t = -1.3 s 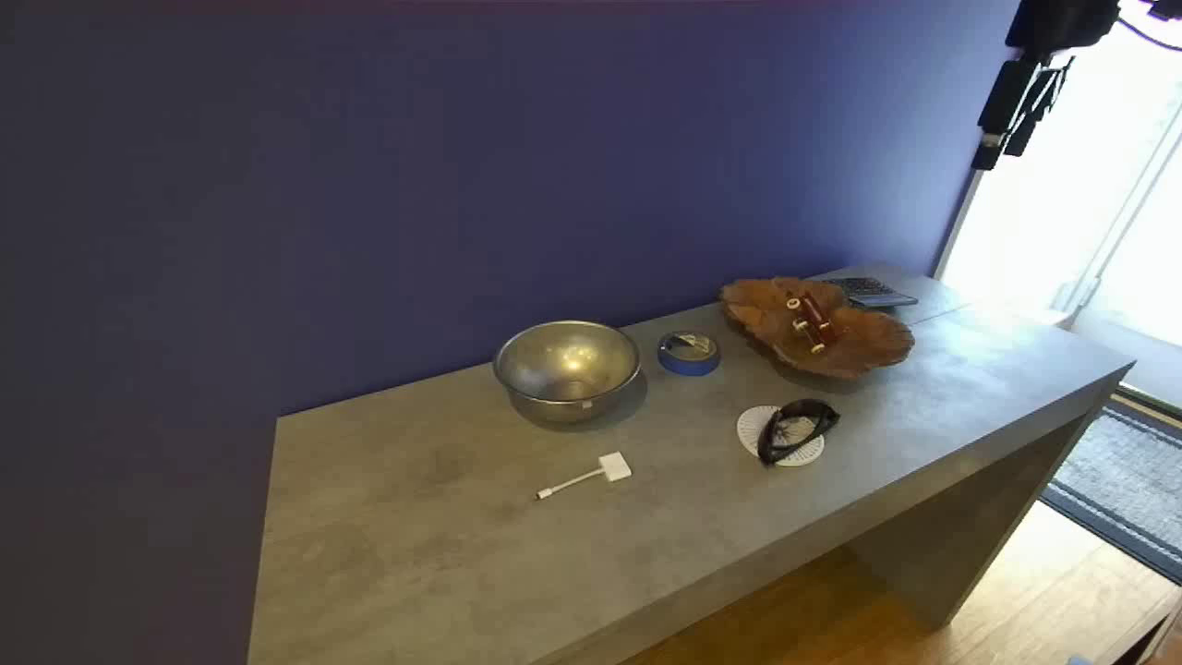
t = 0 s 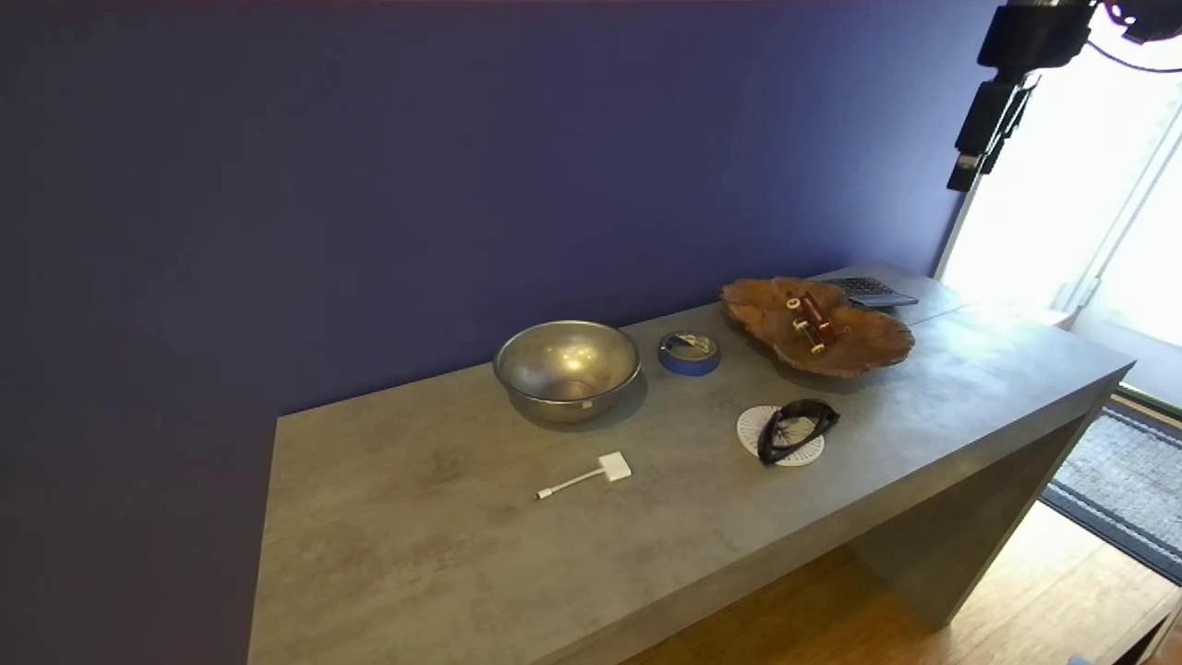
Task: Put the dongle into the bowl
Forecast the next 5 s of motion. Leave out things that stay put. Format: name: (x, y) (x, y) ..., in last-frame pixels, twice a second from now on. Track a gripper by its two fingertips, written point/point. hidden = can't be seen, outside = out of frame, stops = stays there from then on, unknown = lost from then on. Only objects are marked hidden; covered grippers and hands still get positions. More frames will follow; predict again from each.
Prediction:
white dongle: (595, 473) (595, 473) (595, 473) (595, 473) (595, 473) (595, 473) (595, 473) (595, 473) (595, 473) (592, 475) (556, 441)
gripper: (979, 172)/(957, 188) (911, 232)/(905, 259) (882, 241)/(885, 271) (767, 340)/(797, 390) (734, 368)/(769, 424) (659, 411)/(689, 477) (596, 452)/(621, 510) (567, 461)/(587, 506) (564, 473)/(571, 490) (568, 478)/(569, 480) (530, 478)/(531, 481)

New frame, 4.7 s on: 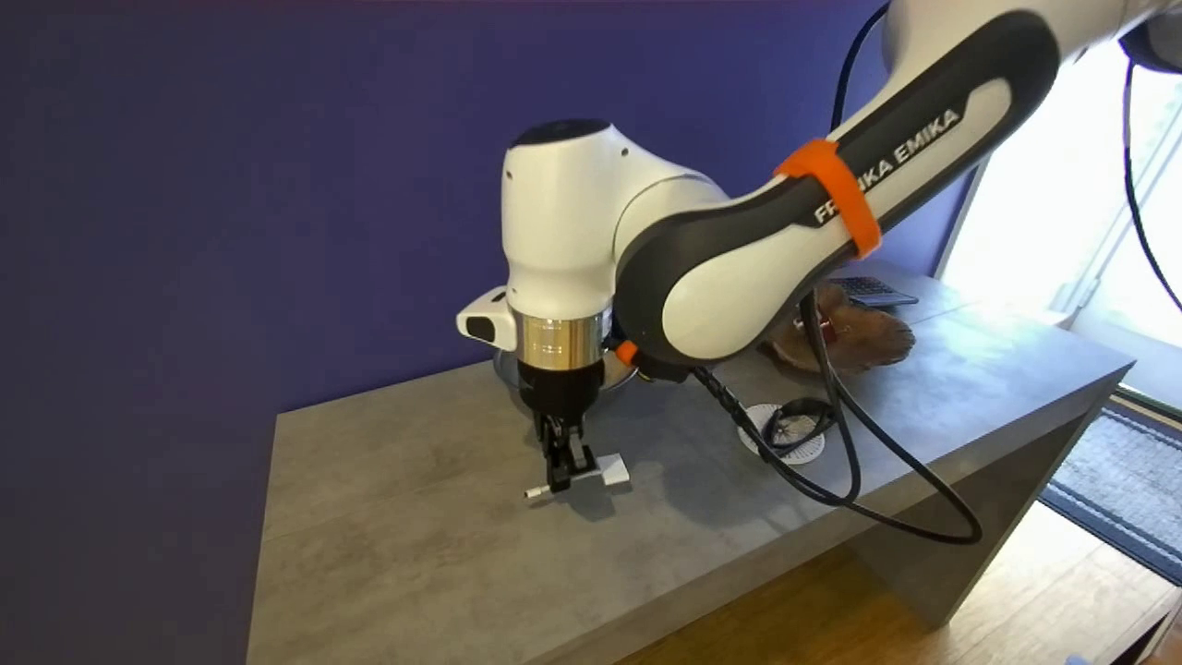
white dongle: (589, 477) (533, 403) (557, 304) (577, 320) (584, 348) (570, 369) (549, 372) (525, 368) (512, 369) (523, 377) (523, 377)
gripper: (559, 481)/(560, 484) (495, 402)/(496, 406) (538, 289)/(538, 292) (557, 311)/(556, 313) (562, 343)/(561, 345) (548, 359)/(547, 361) (527, 366)/(526, 368) (492, 340)/(491, 342) (490, 335)/(486, 343) (508, 306)/(496, 333) (557, 292)/(554, 325)

